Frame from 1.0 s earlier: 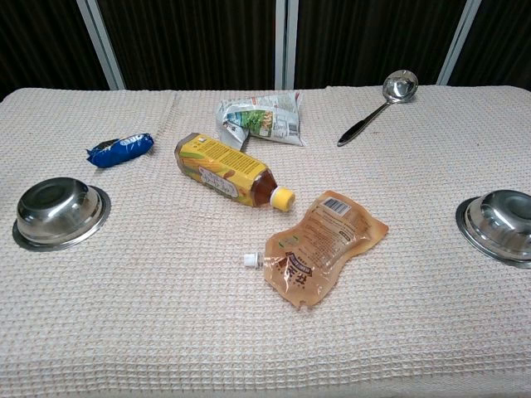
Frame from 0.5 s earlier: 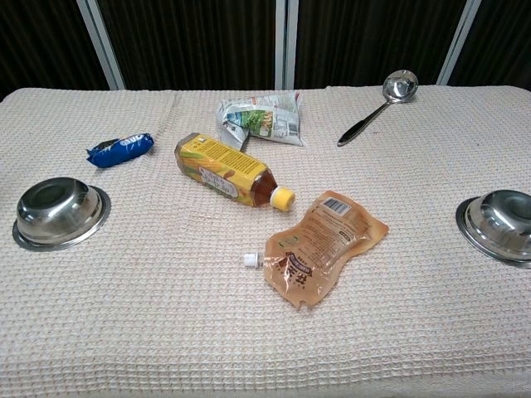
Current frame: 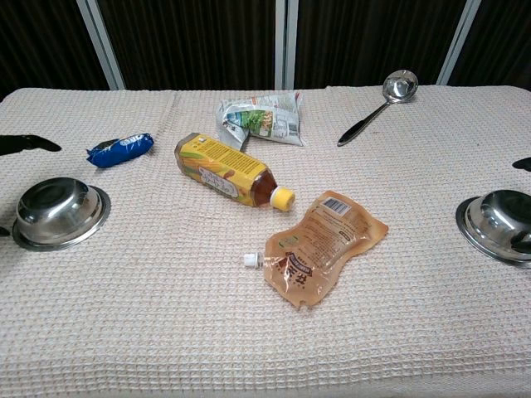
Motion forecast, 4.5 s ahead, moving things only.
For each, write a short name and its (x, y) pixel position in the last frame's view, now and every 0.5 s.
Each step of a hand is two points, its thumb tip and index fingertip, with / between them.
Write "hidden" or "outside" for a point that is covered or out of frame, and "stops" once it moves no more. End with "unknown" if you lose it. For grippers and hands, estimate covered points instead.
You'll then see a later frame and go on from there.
stainless steel bowl: (61, 214) (59, 216) (56, 221) (10, 37) (124, 8) (183, 27) (172, 17) (73, 68) (33, 161) (35, 178)
stainless steel bowl: (504, 228) (500, 226) (499, 226) (512, 119) (337, 41) (224, 25) (216, 18) (302, 46) (431, 145) (509, 196)
left robot hand: (8, 233)/(61, 149) (40, 251)/(89, 183) (45, 248)/(83, 187) (22, 70)/(17, 0) (139, 12)/(124, 0) (195, 37)/(178, 0) (186, 27)/(171, 0) (72, 97)/(92, 34) (21, 191)/(50, 114) (20, 210)/(58, 128)
right robot hand: (512, 245)/(513, 165) (489, 250)/(485, 172) (482, 250)/(480, 189) (487, 137)/(527, 70) (347, 2)/(358, 12) (249, 0)/(228, 8) (256, 0)/(225, 5) (298, 44)/(309, 12) (415, 171)/(426, 96) (490, 223)/(503, 144)

